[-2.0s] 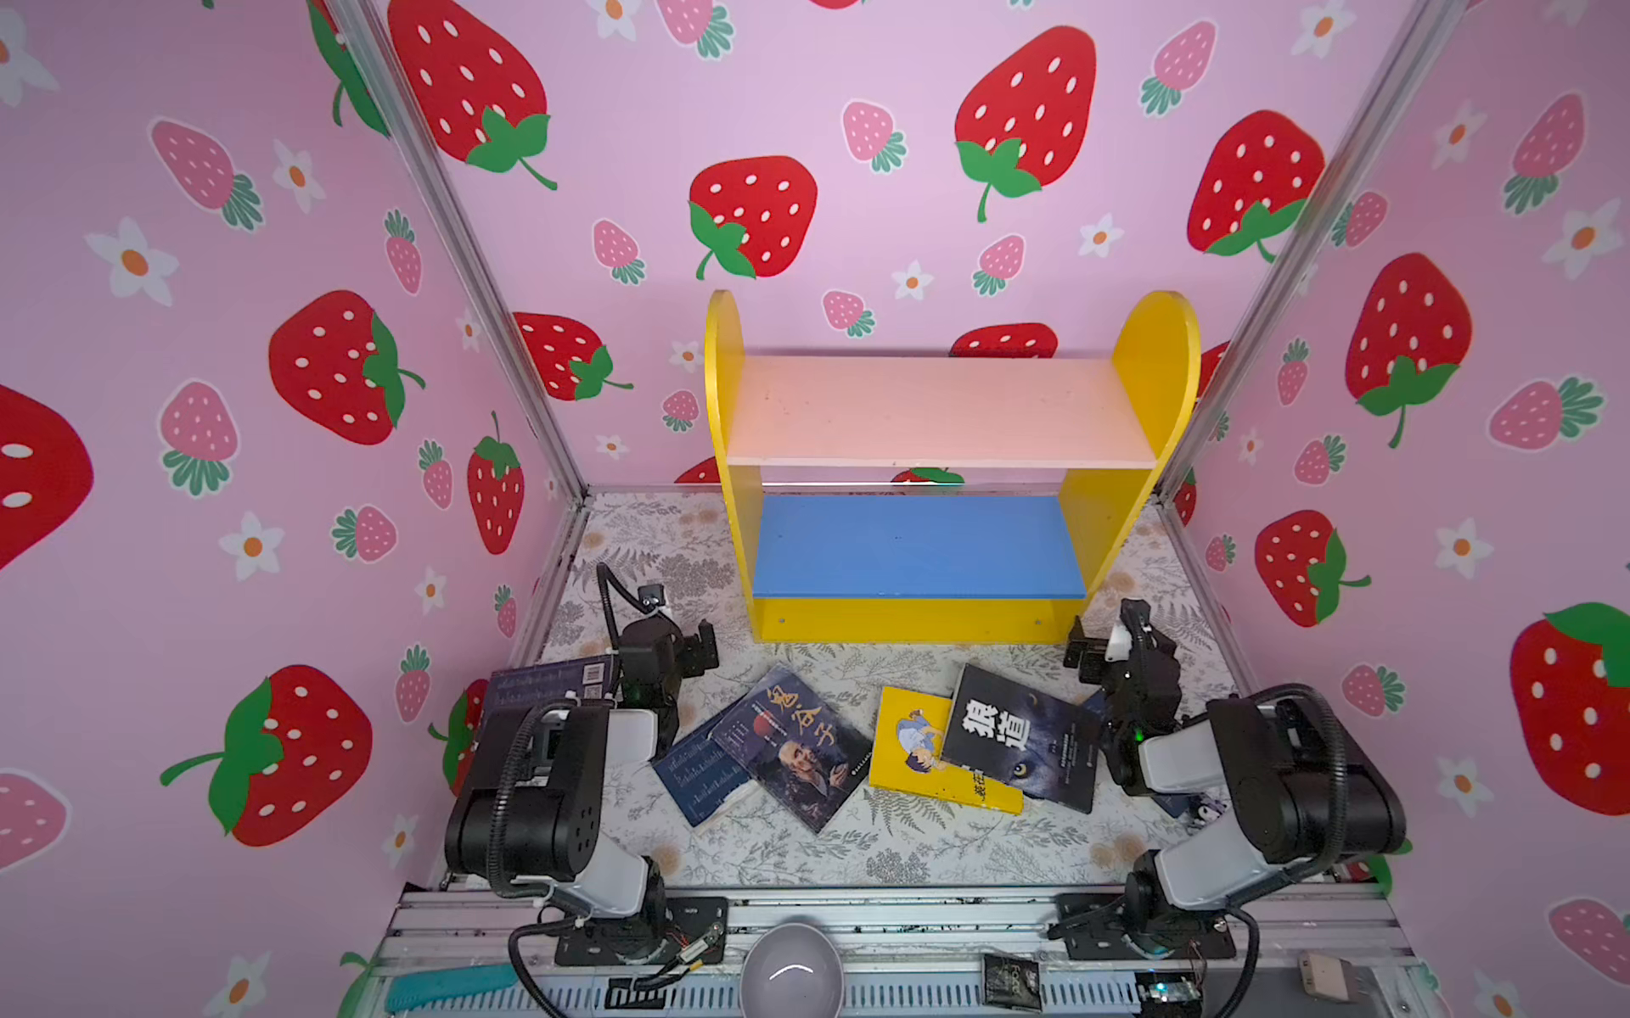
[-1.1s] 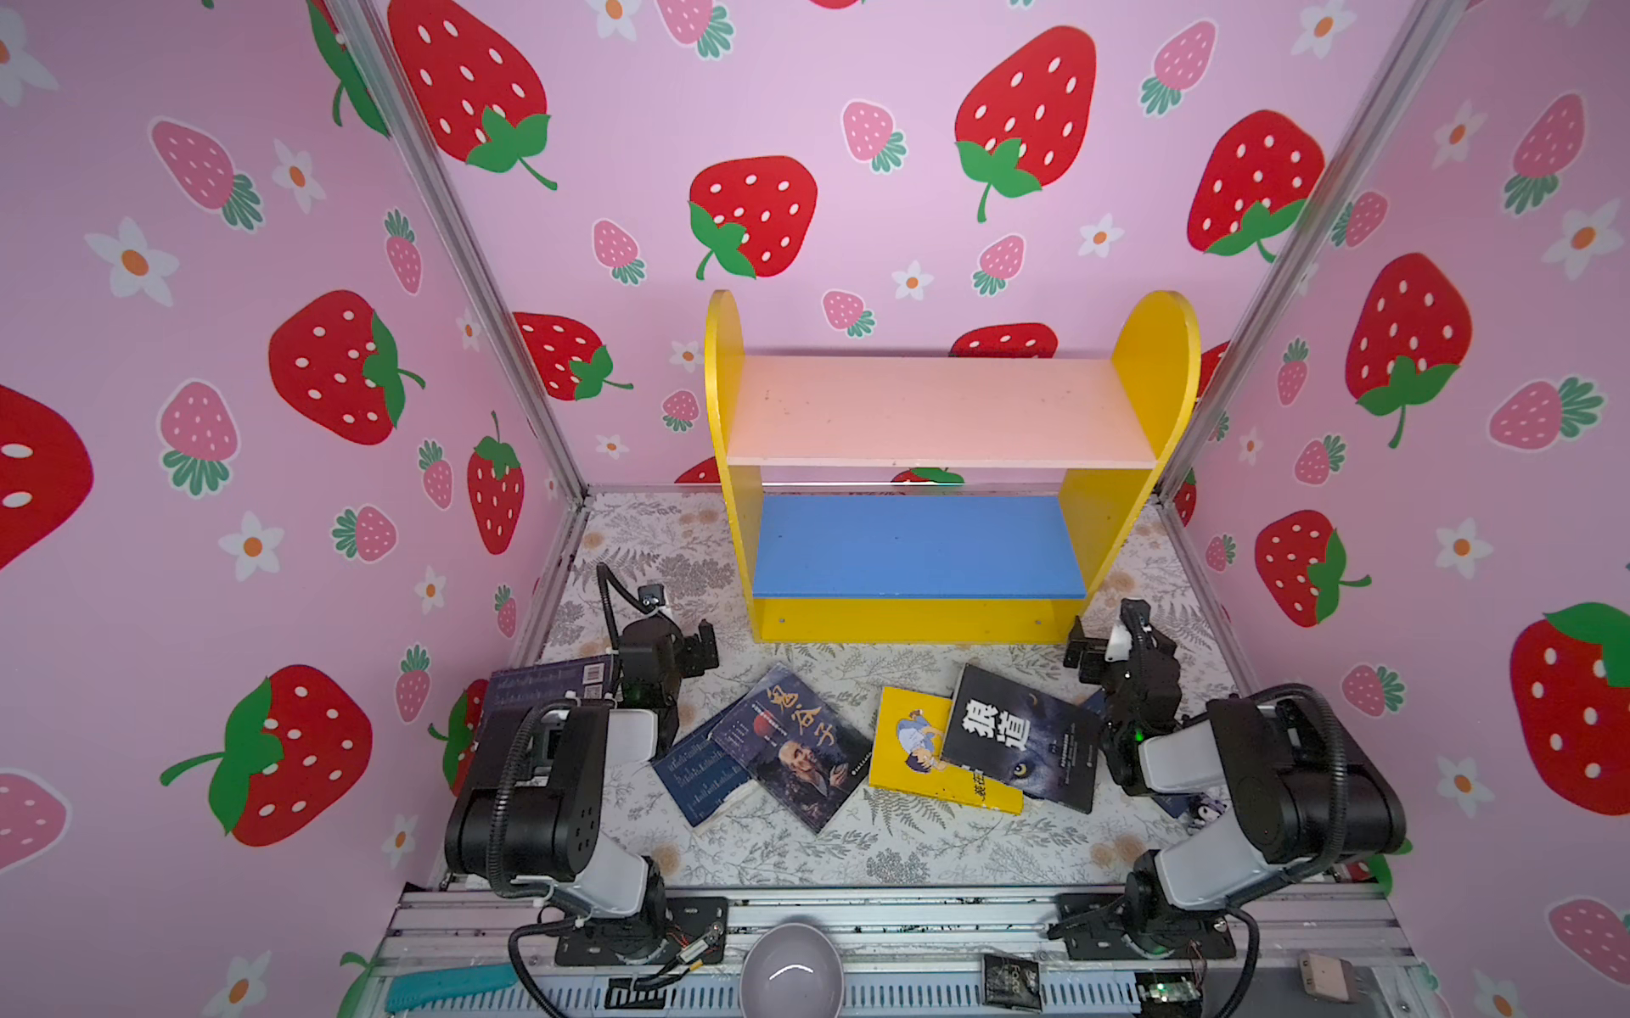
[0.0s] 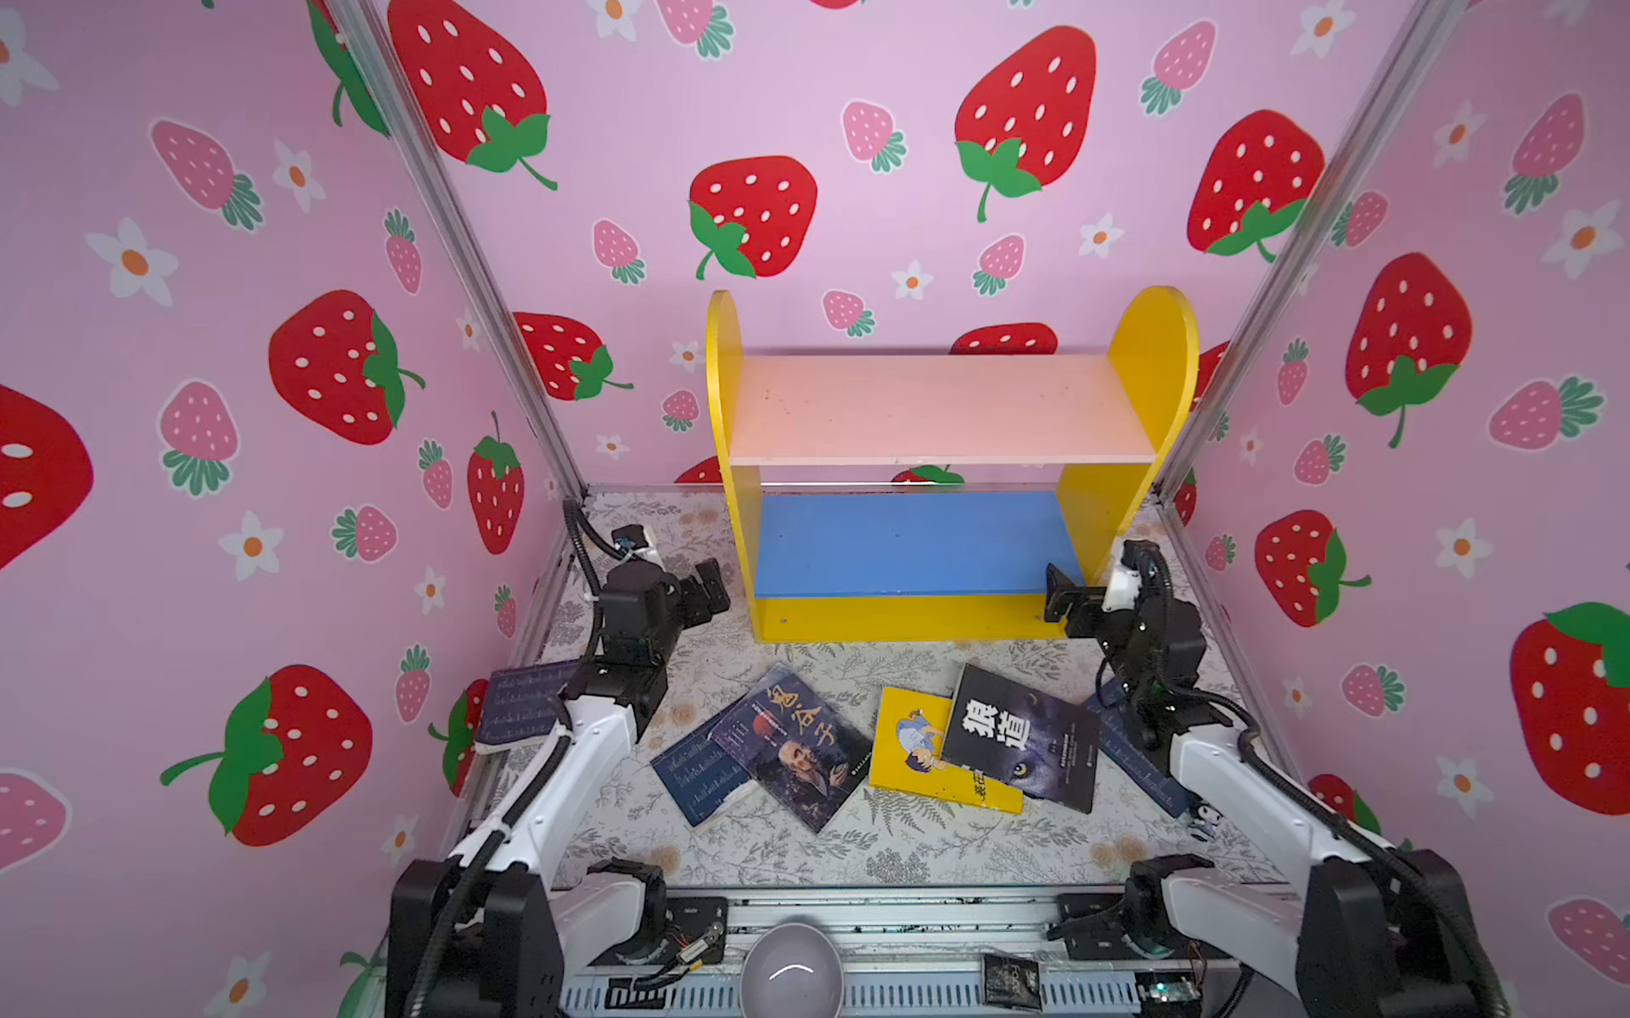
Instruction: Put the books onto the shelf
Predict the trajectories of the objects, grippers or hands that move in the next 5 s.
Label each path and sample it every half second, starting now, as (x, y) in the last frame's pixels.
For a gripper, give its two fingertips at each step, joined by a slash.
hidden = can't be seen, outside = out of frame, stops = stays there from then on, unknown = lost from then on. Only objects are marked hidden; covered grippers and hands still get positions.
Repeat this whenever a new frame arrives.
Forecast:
dark book with gold lettering and portrait: (795, 748) (795, 748) (795, 748) (801, 742) (804, 720) (802, 710) (807, 708) (805, 712) (806, 722) (799, 719) (797, 713)
robot's left gripper: (658, 577)/(715, 559) (781, 710)/(825, 684) (743, 730)/(786, 696) (765, 777)/(798, 740) (792, 754)/(819, 724) (794, 741)/(814, 719) (787, 734)/(809, 712) (795, 731)/(815, 714) (807, 716)/(817, 706) (794, 714)/(810, 696) (791, 718)/(799, 707)
robot's right gripper: (1049, 569)/(1113, 569) (920, 651)/(960, 639) (888, 630)/(934, 618) (823, 696)/(855, 674) (809, 709)/(819, 701) (799, 710)/(808, 702) (834, 677)/(850, 667) (817, 681)/(826, 676) (805, 693)/(813, 688) stops

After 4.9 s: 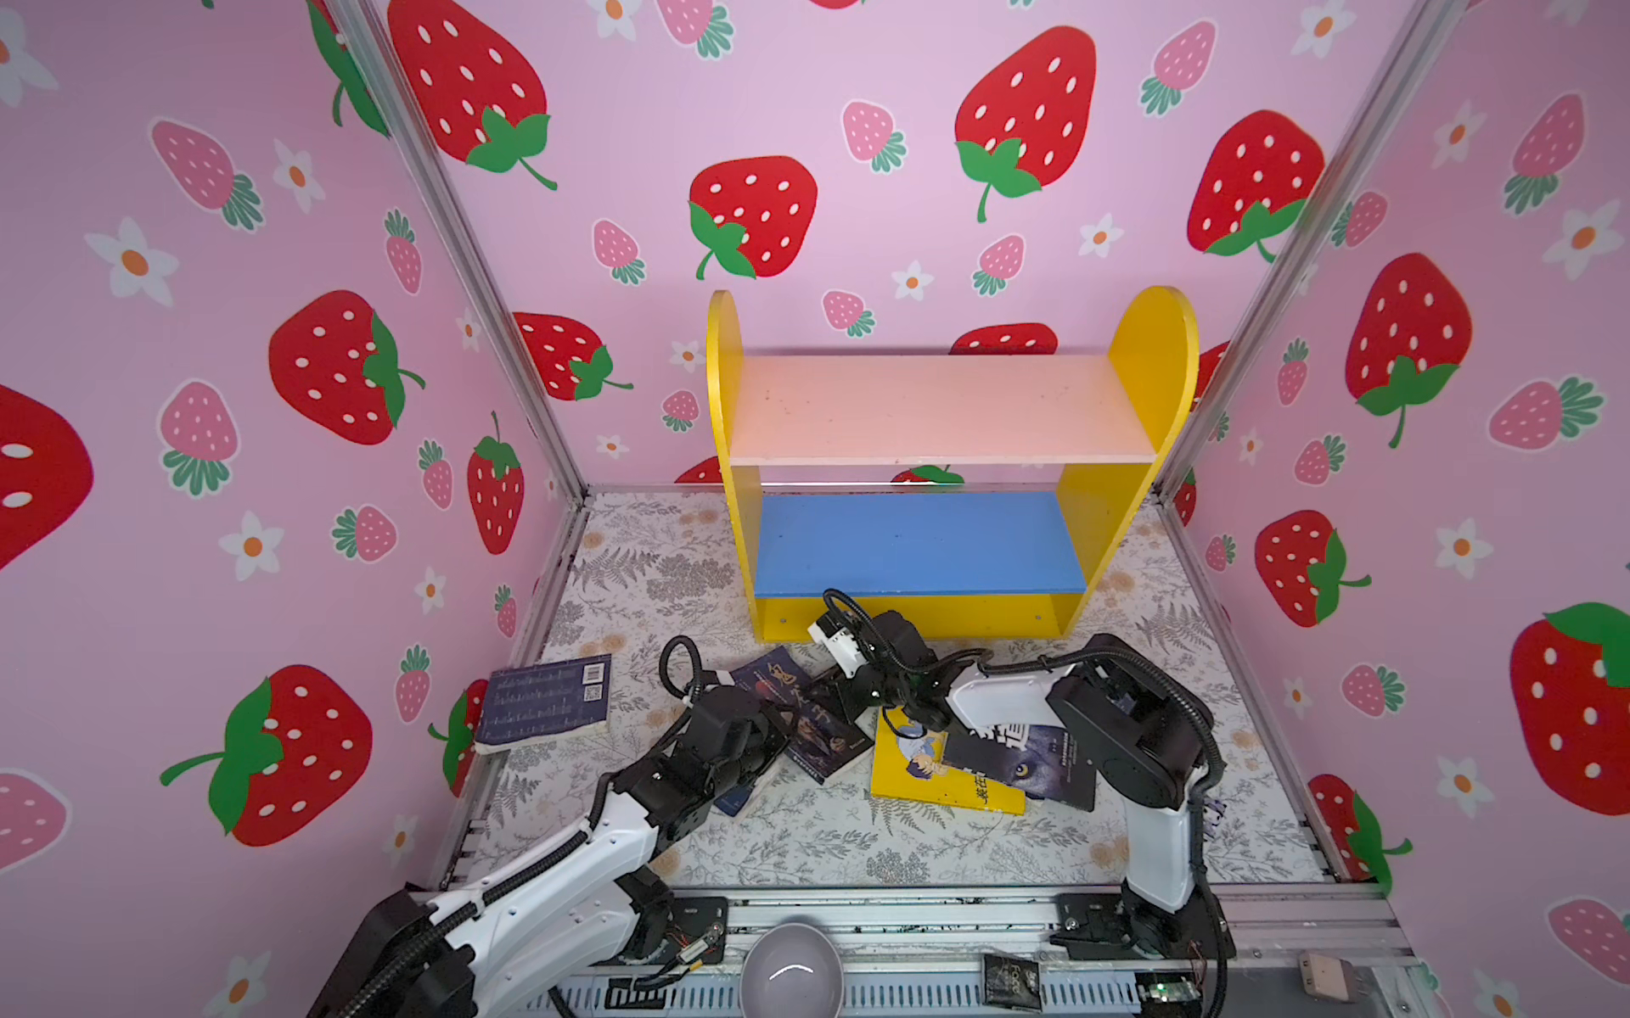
dark book with gold lettering and portrait: (797, 713) (795, 715) (817, 626) (842, 560) (853, 530) (853, 531) (849, 530) (836, 522) (827, 524) (825, 533) (825, 540)
robot's left gripper: (792, 718)/(804, 702) (789, 719)/(793, 714) (820, 623)/(824, 619) (847, 548)/(851, 546) (856, 529)/(859, 526) (855, 536)/(858, 533) (849, 544)/(861, 531) (772, 590)/(819, 566) (664, 645)/(720, 613) (665, 655)/(720, 621) (677, 656)/(729, 622)
robot's right gripper: (801, 693)/(809, 687) (810, 658)/(834, 640) (935, 595)/(963, 598) (967, 602)/(973, 607) (925, 583)/(919, 597) (890, 571)/(884, 588) (894, 568)/(892, 572) (879, 529)/(881, 531) (868, 545)/(871, 546) (875, 559)/(878, 560) (869, 560)/(872, 562)

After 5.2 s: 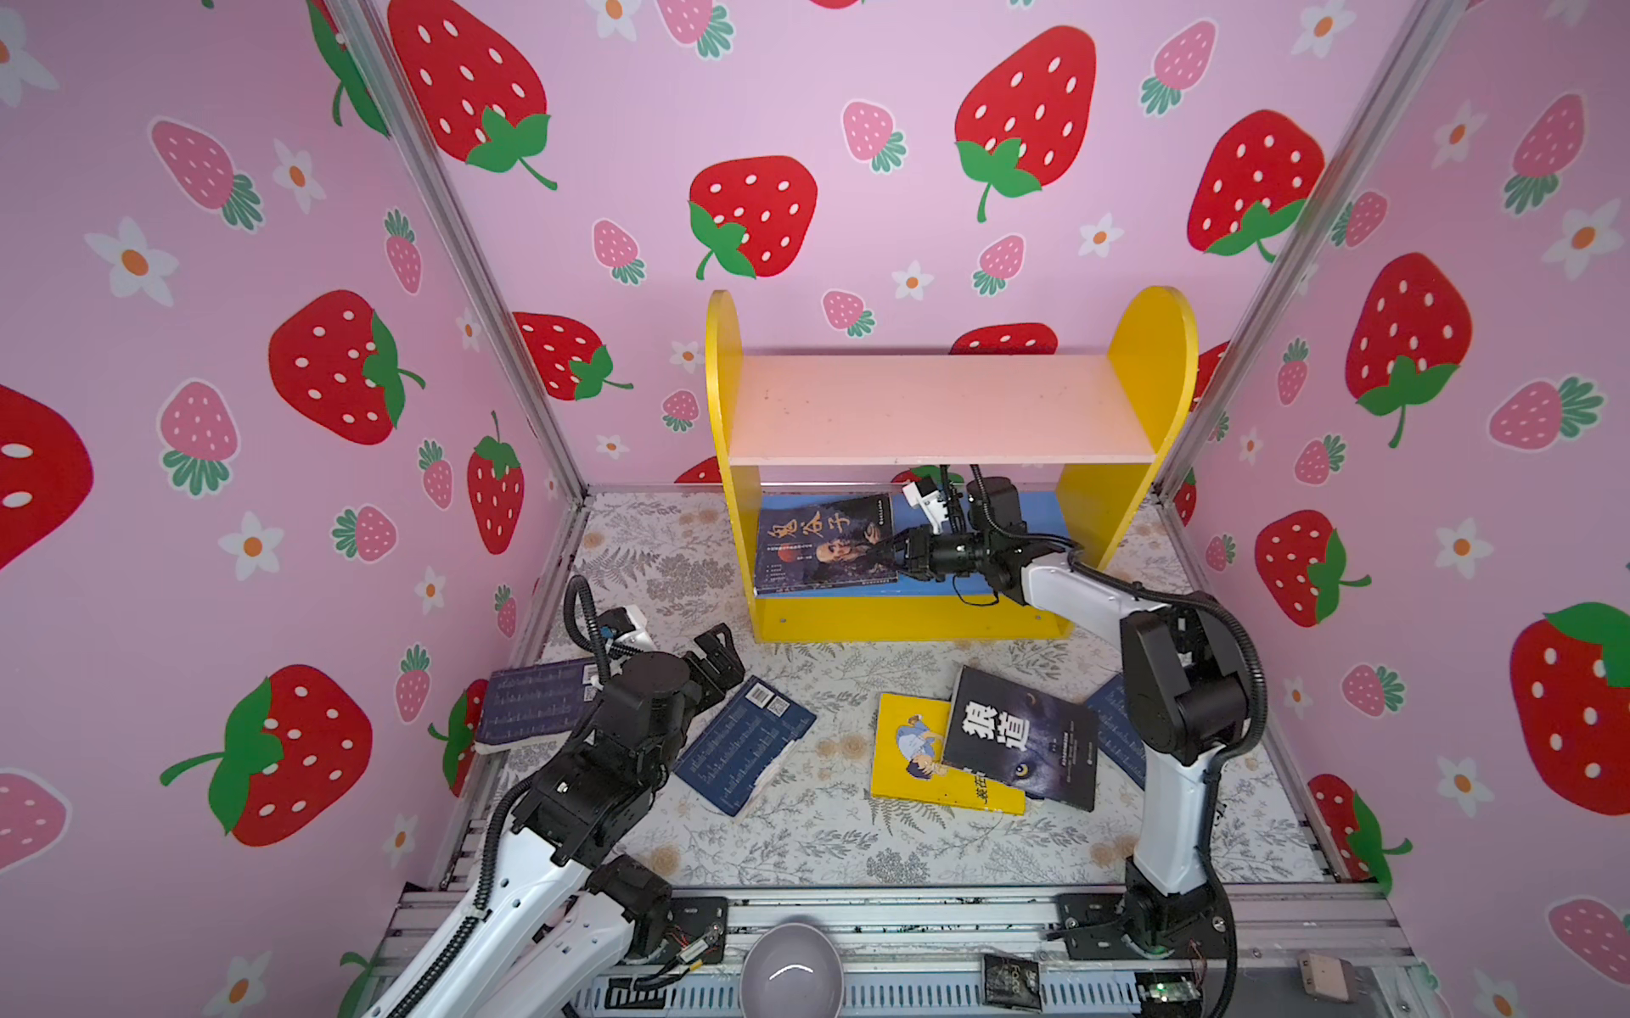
black book with white characters: (1021, 736) (1021, 736) (1021, 736) (1021, 736) (1021, 736) (1021, 736) (1021, 736) (1022, 736) (1026, 733) (1021, 712) (970, 662)
robot's left gripper: (677, 657)/(729, 622) (681, 654)/(732, 619) (681, 655)/(731, 620) (679, 655)/(729, 619) (680, 669)/(731, 632) (752, 729)/(802, 703) (905, 712)/(955, 717) (960, 721)/(1001, 723) (982, 721)/(1005, 717) (993, 705)/(999, 704) (918, 635)/(923, 635)
robot's right gripper: (867, 554)/(873, 558) (872, 547)/(890, 550) (871, 556)/(884, 557) (872, 561)/(895, 559) (890, 574)/(917, 570) (948, 633)/(987, 630) (1035, 677)/(1094, 701) (1026, 710)/(1073, 739) (1010, 702)/(1047, 727) (1010, 671)/(1052, 694) (996, 617)/(1032, 619)

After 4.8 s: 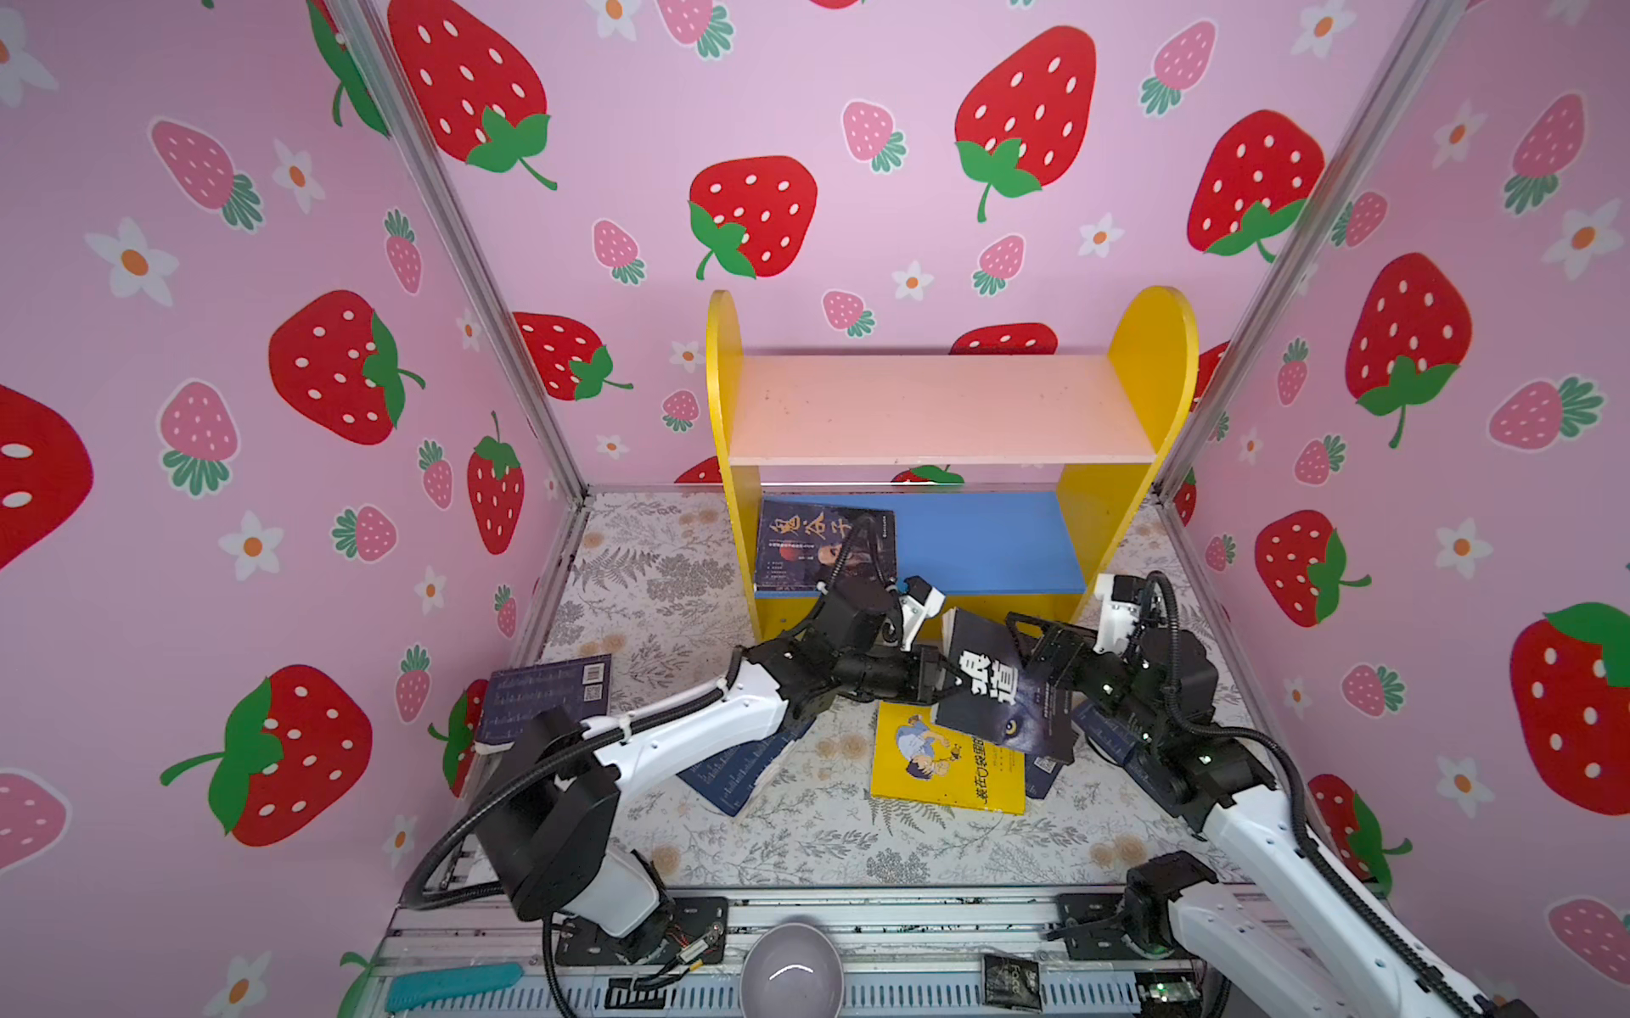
black book with white characters: (1009, 685) (913, 627) (898, 605) (902, 594) (903, 583) (898, 545) (843, 538) (827, 527) stops
robot's left gripper: (969, 672)/(975, 672) (862, 619)/(868, 619) (851, 607)/(856, 607) (860, 597)/(864, 597) (857, 594)/(861, 594) (764, 573)/(809, 568) (656, 609)/(717, 592) (659, 618)/(720, 601) stops
robot's right gripper: (1010, 617)/(1052, 626) (978, 627)/(1000, 623) (964, 639)/(967, 645) (960, 633)/(957, 638) (959, 631)/(957, 635) (956, 583)/(955, 585) (895, 560)/(896, 562) (873, 550)/(875, 552) stops

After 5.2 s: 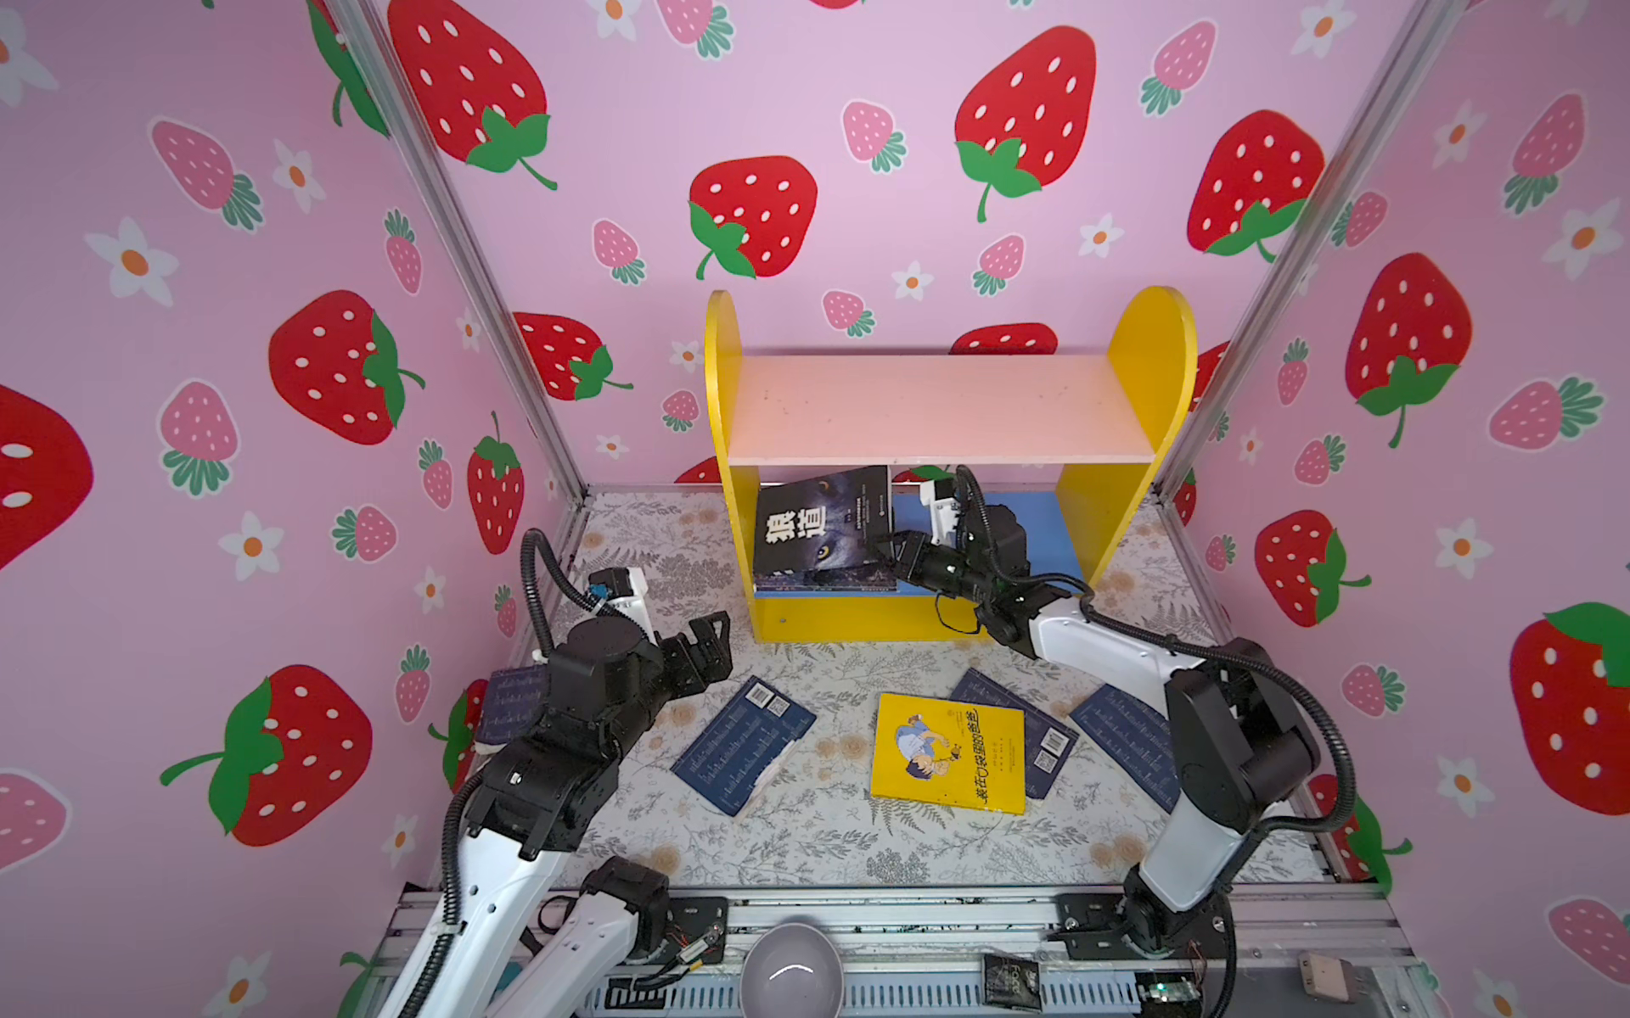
robot's left gripper: (668, 627)/(729, 609) (671, 628)/(731, 610) (673, 627)/(732, 609) (676, 628)/(734, 610) (678, 630)/(736, 611) (680, 630)/(738, 611) (683, 629)/(740, 610) (689, 629)/(746, 611) (807, 675)/(858, 674) (871, 731)/(919, 733) (889, 717)/(934, 714)
robot's right gripper: (864, 544)/(868, 546) (869, 562)/(872, 565) (872, 559)/(874, 562) (874, 556)/(877, 559) (874, 554)/(876, 557) (869, 554)/(874, 558) (862, 560)/(884, 567) (879, 557)/(920, 557) (931, 624)/(973, 620) (993, 723)/(1037, 734) (994, 743)/(1017, 754)

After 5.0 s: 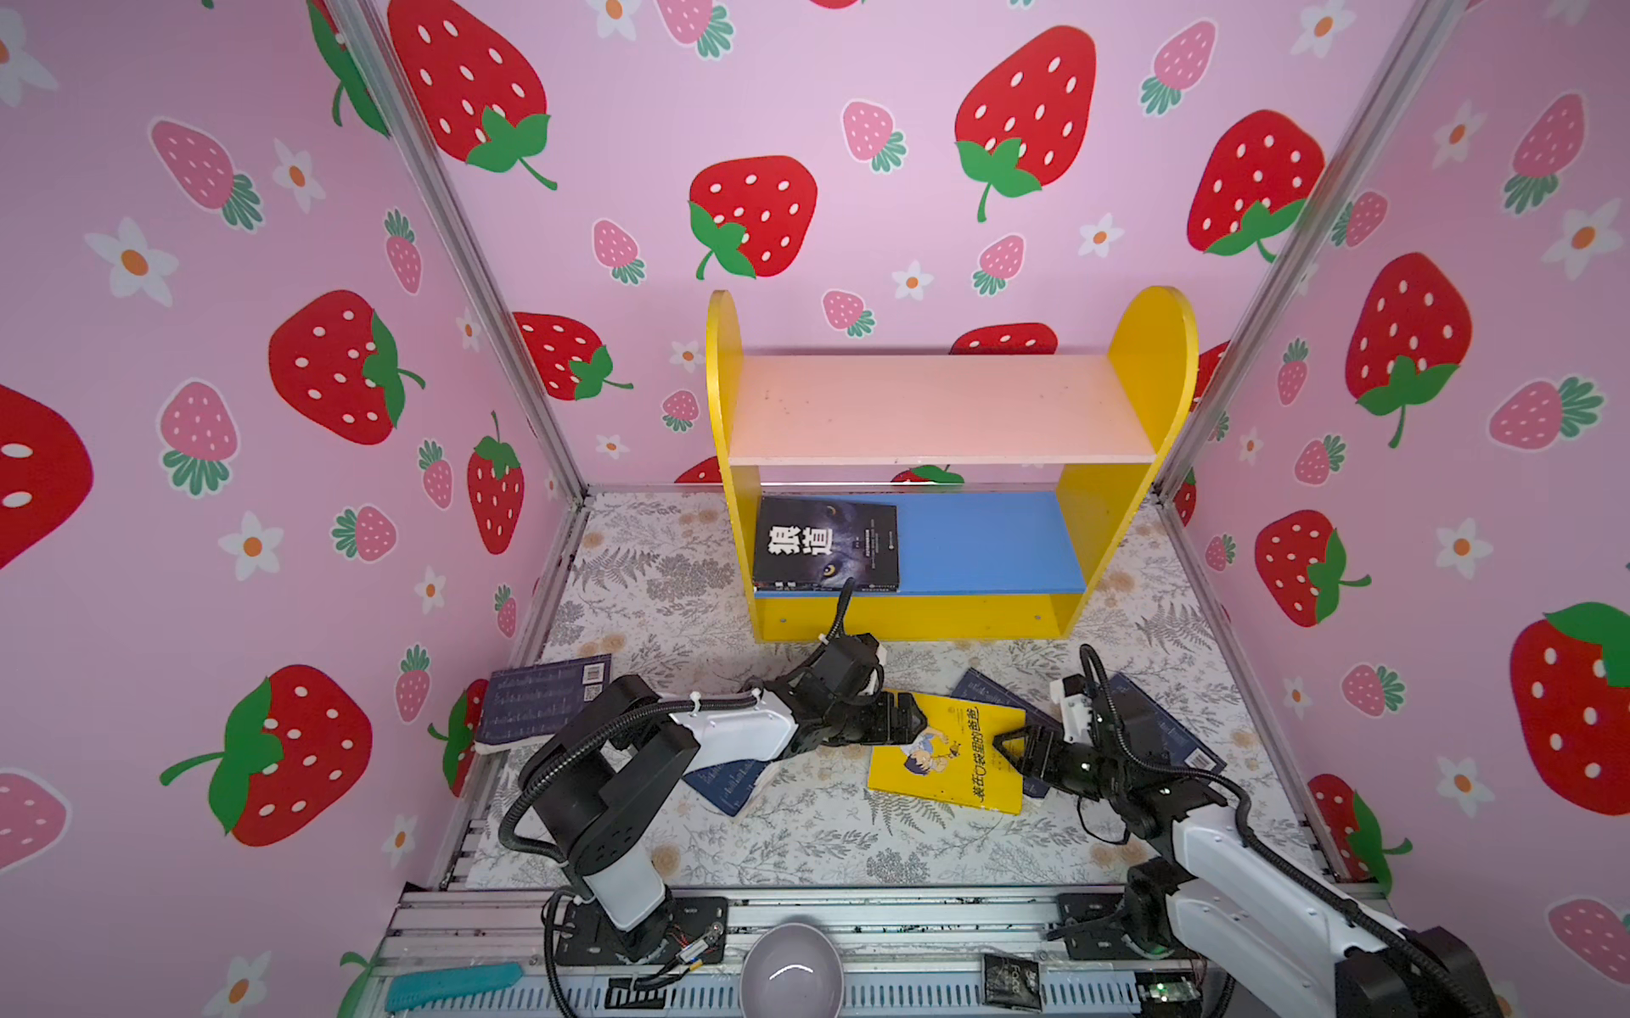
yellow book: (948, 751) (940, 729) (945, 697) (941, 666) (936, 639) (912, 631) (900, 601) (902, 601) (902, 593) (892, 556) (843, 522)
robot's left gripper: (889, 718)/(934, 715) (885, 712)/(929, 708) (860, 674)/(902, 669) (867, 667)/(898, 666) (881, 642)/(892, 642) (863, 631)/(866, 631) (849, 601)/(852, 601) (853, 595)/(856, 595) (842, 597)/(858, 598) (706, 591)/(763, 587) (663, 626)/(726, 614)
robot's right gripper: (993, 742)/(1017, 753) (1001, 721)/(1005, 723) (1004, 678)/(1007, 680) (1011, 630)/(1012, 631) (1015, 610)/(1015, 611) (1005, 613)/(1008, 619) (993, 637)/(990, 641) (965, 645)/(962, 646) (962, 644)/(961, 645) (945, 583)/(945, 586) (880, 554)/(881, 556)

